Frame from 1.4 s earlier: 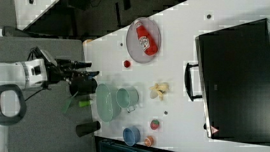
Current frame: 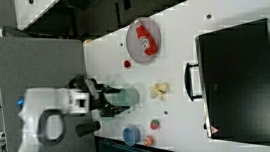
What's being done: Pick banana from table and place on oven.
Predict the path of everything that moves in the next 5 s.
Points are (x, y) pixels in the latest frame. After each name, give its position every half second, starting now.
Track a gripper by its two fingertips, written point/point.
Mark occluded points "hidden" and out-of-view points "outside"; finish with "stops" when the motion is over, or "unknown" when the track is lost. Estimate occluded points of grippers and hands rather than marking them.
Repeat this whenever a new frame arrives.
yellow plush peeled banana: (159, 90) (159, 90) (159, 90) (158, 89) (158, 88) (135, 87) (125, 87) (136, 89) (181, 89) (219, 86) (223, 87)
black two-finger gripper: (121, 90)/(130, 107) (136, 90)/(145, 104) (146, 89)/(155, 100) (149, 88)/(156, 96) (153, 88)/(157, 92) (130, 86)/(133, 92) (120, 86)/(123, 93) (129, 87)/(133, 96) (173, 88)/(179, 97) (210, 87)/(216, 96) (205, 88)/(215, 98)

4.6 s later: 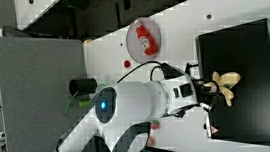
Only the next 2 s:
black two-finger gripper: (213, 87)/(219, 96) (204, 88)/(214, 98) (194, 88)/(209, 100) (136, 82)/(152, 97) (98, 78)/(113, 94)

